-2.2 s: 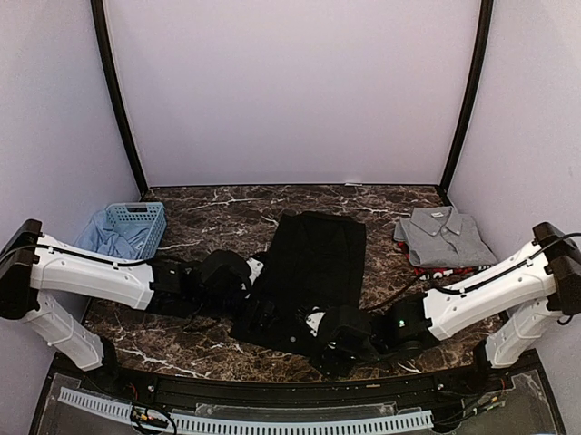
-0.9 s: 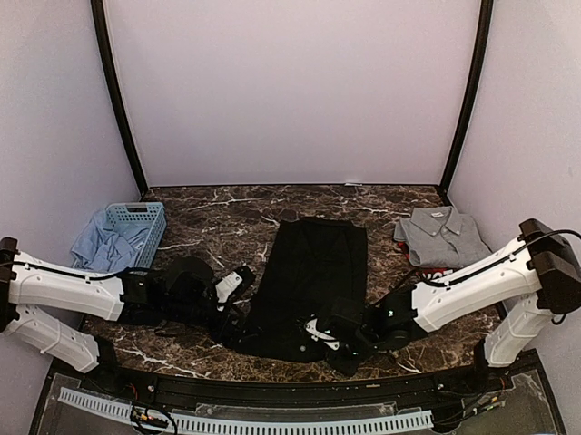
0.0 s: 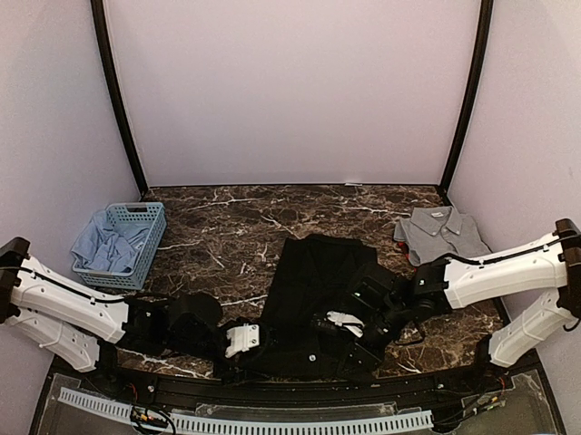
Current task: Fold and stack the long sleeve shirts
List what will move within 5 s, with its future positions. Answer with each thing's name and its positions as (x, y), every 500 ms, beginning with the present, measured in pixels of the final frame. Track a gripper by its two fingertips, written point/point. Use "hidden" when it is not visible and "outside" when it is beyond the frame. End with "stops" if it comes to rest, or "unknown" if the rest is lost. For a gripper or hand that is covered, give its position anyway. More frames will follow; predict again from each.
black button-up shirt: (317, 308) (319, 306) (318, 308) (316, 307) (315, 307) (309, 314) (299, 330) (298, 317) (302, 307) (303, 302) (302, 301)
robot's left gripper: (267, 342)/(267, 379) (276, 353)/(276, 354) (274, 350)/(275, 352) (274, 347)/(274, 348) (273, 347)/(274, 348) (258, 349)/(259, 350) (248, 341)/(249, 342) (267, 290)/(267, 289) (278, 273)/(279, 272) (267, 271)/(274, 267) (250, 258)/(264, 254)
robot's right gripper: (339, 374)/(340, 373) (342, 370)/(343, 369) (337, 364)/(346, 343) (334, 378)/(347, 348) (334, 386)/(346, 360) (330, 388)/(330, 387) (326, 372)/(326, 371) (339, 321)/(343, 319) (342, 294)/(345, 294) (338, 282)/(341, 282) (338, 274)/(345, 273)

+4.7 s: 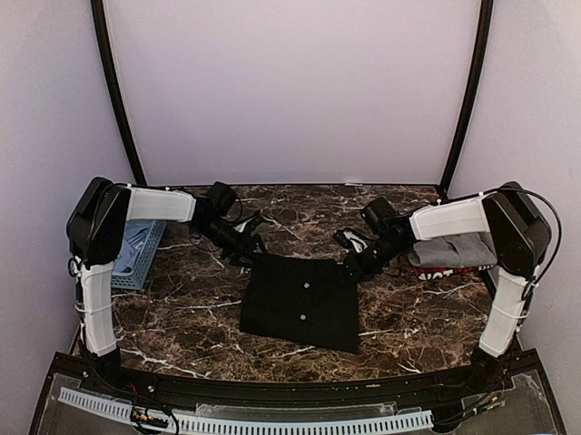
robot's left gripper: (258, 266)/(270, 261) (241, 241)/(257, 238) (266, 270)/(282, 270) (260, 306)/(275, 308) (255, 303)/(271, 308) (269, 278)/(285, 282) (271, 278)/(287, 278) (275, 264)/(289, 265) (272, 303)/(285, 308) (270, 318)/(284, 325) (263, 322)/(278, 329)
robot's right gripper: (338, 283)/(341, 283) (341, 265)/(353, 262) (337, 252)/(352, 248) (327, 287)/(338, 285) (331, 282)/(342, 280) (312, 310)/(321, 303) (322, 339)/(332, 332) (321, 305)/(337, 295) (308, 248)/(330, 241) (301, 265)/(315, 259) (304, 272)/(312, 268)

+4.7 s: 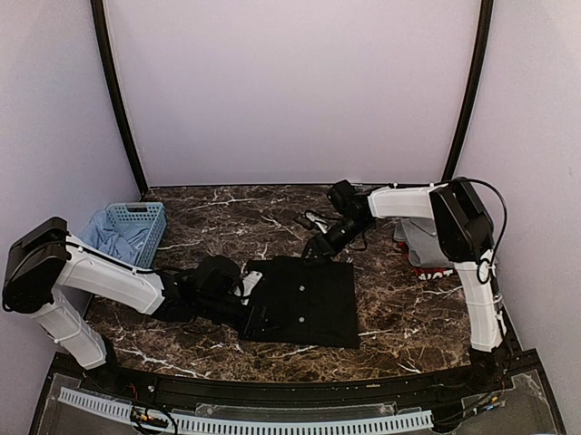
black button-up shirt: (300, 302) (301, 310) (301, 318) (301, 327) (296, 333) (314, 313) (359, 264) (410, 229) (351, 268) (319, 290) (311, 296)
robot's left gripper: (268, 321)/(282, 327) (262, 319)/(278, 329) (275, 309)/(290, 322) (270, 316)/(284, 327) (266, 320)/(281, 330) (261, 311)/(278, 321) (237, 261)/(269, 270) (223, 266)/(256, 273) (204, 272)/(238, 275) (194, 272)/(229, 273) (225, 289)/(253, 285)
robot's right gripper: (300, 267)/(311, 262) (319, 290)/(326, 287) (326, 297)/(339, 295) (321, 290)/(333, 289) (312, 309)/(317, 309) (318, 310)/(318, 311) (376, 235)/(377, 235) (402, 206)/(404, 205) (313, 262)/(319, 257) (268, 302)/(301, 278) (334, 270)/(367, 264)

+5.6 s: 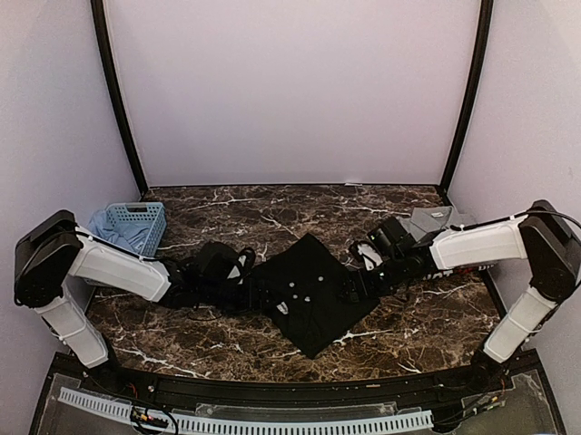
black button-up shirt: (311, 295) (286, 293) (284, 295) (284, 295) (285, 296) (296, 295) (297, 288) stops
folded grey collared shirt: (443, 238) (443, 238) (443, 238) (443, 238) (443, 238) (443, 238) (443, 238) (443, 238) (432, 240) (400, 245) (395, 246)
folded red shirt with white lettering: (441, 253) (441, 253) (441, 253) (441, 253) (441, 253) (441, 253) (441, 253) (441, 253) (431, 255) (401, 261) (396, 262)
robot's left gripper: (257, 306)/(280, 301) (245, 267)/(267, 261) (217, 235)/(244, 231) (223, 307)/(249, 305) (233, 327)/(256, 322) (246, 297)/(267, 290) (229, 254)/(252, 248) (215, 238)/(241, 232) (216, 249)/(241, 243) (213, 256)/(239, 251) (221, 286)/(243, 278)
robot's right gripper: (337, 297)/(364, 294) (301, 343)/(328, 331) (310, 284)/(342, 272) (306, 251)/(333, 242) (308, 270)/(331, 264) (332, 294)/(355, 290) (341, 282)/(371, 279) (430, 212)/(459, 223) (433, 232)/(460, 242) (381, 246)/(410, 254) (352, 244)/(385, 247)

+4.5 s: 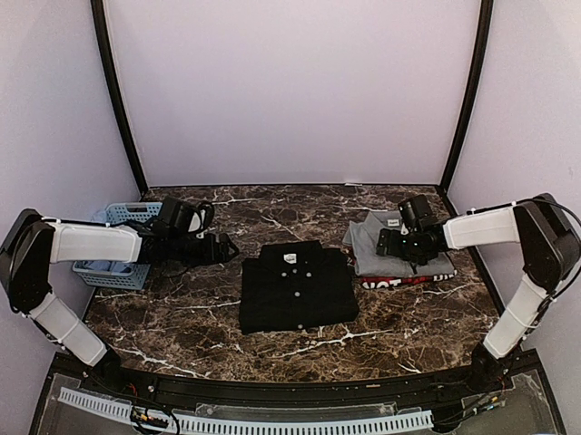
black button-up shirt: (297, 288) (297, 288) (297, 288) (296, 289) (292, 282) (309, 251) (359, 219) (391, 239) (391, 242) (391, 245) (390, 247)
robot's left gripper: (213, 257)/(238, 252) (223, 287)/(244, 279) (238, 293)/(256, 282) (246, 298)/(259, 290) (255, 297)/(256, 296) (268, 237)/(269, 237) (330, 214)/(331, 214) (356, 246)/(357, 246) (344, 252)/(357, 250) (315, 233)/(336, 233) (262, 232)/(291, 235)
robot's right gripper: (378, 246)/(408, 254) (350, 246)/(383, 249) (342, 300)/(368, 304) (325, 298)/(340, 303) (324, 300)/(325, 300) (340, 241)/(341, 241) (409, 217)/(409, 217) (428, 244)/(429, 245) (445, 241)/(462, 246) (413, 239)/(426, 242) (413, 267)/(429, 271)

